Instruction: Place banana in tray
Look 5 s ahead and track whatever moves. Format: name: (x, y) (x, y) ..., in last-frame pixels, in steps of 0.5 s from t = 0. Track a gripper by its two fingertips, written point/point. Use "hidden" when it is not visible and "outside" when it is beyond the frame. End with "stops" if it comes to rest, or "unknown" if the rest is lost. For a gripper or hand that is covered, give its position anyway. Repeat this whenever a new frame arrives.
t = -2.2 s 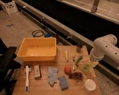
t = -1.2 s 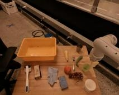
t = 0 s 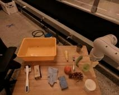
robot's right gripper: (92, 67)/(90, 56) (90, 65)/(86, 54) (81, 59)/(76, 49) (79, 58)/(74, 48) (75, 56)/(69, 47) (75, 56)/(69, 48) (75, 55)/(69, 48) (75, 55)/(69, 48) (73, 57)/(67, 50) (71, 57)/(65, 51) (71, 58)/(64, 52)

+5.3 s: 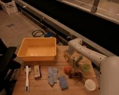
yellow banana: (67, 56) (67, 55) (67, 55) (67, 52) (68, 45) (62, 42) (52, 41) (45, 42) (43, 44) (43, 45) (44, 49)
robot's right gripper: (70, 58)/(63, 53) (68, 58)/(64, 54) (66, 57)/(66, 56) (67, 54)/(67, 53) (69, 46)/(69, 46) (62, 43)/(62, 42) (51, 41)/(51, 40) (44, 42)/(44, 42) (44, 47)/(41, 43) (47, 50)/(41, 42) (47, 50)/(41, 42)

